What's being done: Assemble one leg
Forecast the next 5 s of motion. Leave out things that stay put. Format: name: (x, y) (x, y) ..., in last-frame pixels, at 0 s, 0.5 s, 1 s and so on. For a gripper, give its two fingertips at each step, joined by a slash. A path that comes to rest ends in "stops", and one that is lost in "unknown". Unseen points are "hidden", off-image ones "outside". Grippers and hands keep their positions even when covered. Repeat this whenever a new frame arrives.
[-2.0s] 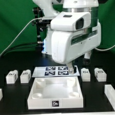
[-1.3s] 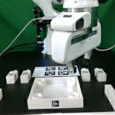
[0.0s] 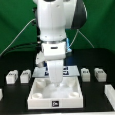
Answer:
white square tabletop: (56, 93) (56, 94) (57, 95) (57, 95) (75, 99) (84, 101) (85, 102) stops
gripper: (57, 85)/(56, 76) (57, 84)/(56, 79) (56, 82)/(56, 81) (56, 82)/(56, 81) (70, 84)/(70, 83) (81, 87)/(81, 86) (81, 87)/(81, 86) (81, 91)/(79, 83) (81, 92)/(79, 82) (80, 90)/(80, 81) (91, 74)/(101, 68)

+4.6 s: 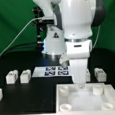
white table leg: (100, 75) (100, 75) (100, 75) (100, 75) (100, 75) (100, 75) (101, 75) (102, 75) (102, 74) (101, 73) (98, 63)
gripper: (82, 87)/(82, 78) (94, 73)/(105, 67) (94, 72)/(111, 68) (93, 73)/(111, 70) (97, 71)/(114, 69) (97, 72)/(114, 70) (95, 74)/(112, 72) (100, 74)/(107, 73) (100, 74)/(107, 73) (98, 72)/(106, 71) (94, 62)/(102, 60)

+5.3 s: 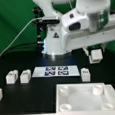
white table leg: (96, 57) (104, 61) (109, 64) (111, 73) (112, 87) (108, 90) (108, 94) (109, 95) stops
gripper: (91, 55)/(99, 53) (91, 60)/(101, 58) (100, 59)/(110, 57) (104, 67)/(114, 65) (105, 81)/outside (100, 85)/(111, 83) (101, 89)/(112, 87) (101, 90)/(112, 88) (99, 90)/(114, 88) (94, 91)/outside (95, 89)/outside

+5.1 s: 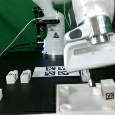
white table leg: (108, 95) (108, 95) (108, 95) (108, 95) (108, 95) (106, 95) (108, 95) (108, 95) (106, 95) (107, 95) (108, 95)
gripper: (95, 86)/outside (93, 88)/outside (97, 90)/outside (100, 92)/outside (102, 92)/(114, 90) (101, 90)/(111, 92) (104, 88)/(110, 93) (112, 88)/(114, 93) (102, 86)/outside (96, 89)/outside (102, 90)/outside

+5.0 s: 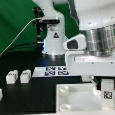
gripper: (102, 90)/outside (103, 89)/(112, 92) (108, 88)/(109, 93) (103, 85)/outside (99, 86)/outside (97, 90)/outside (103, 89)/(114, 91) (106, 88)/(109, 92) (105, 86)/outside (98, 88)/outside (94, 92)/outside

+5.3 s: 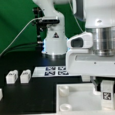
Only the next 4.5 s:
gripper: (101, 91)/(113, 91) (103, 89)/(111, 94) (106, 88)/(108, 94) (104, 88)/outside (95, 90)/outside (98, 91)/outside (103, 90)/(114, 93) (106, 89)/(109, 94) (105, 86)/(111, 98) (102, 89)/outside

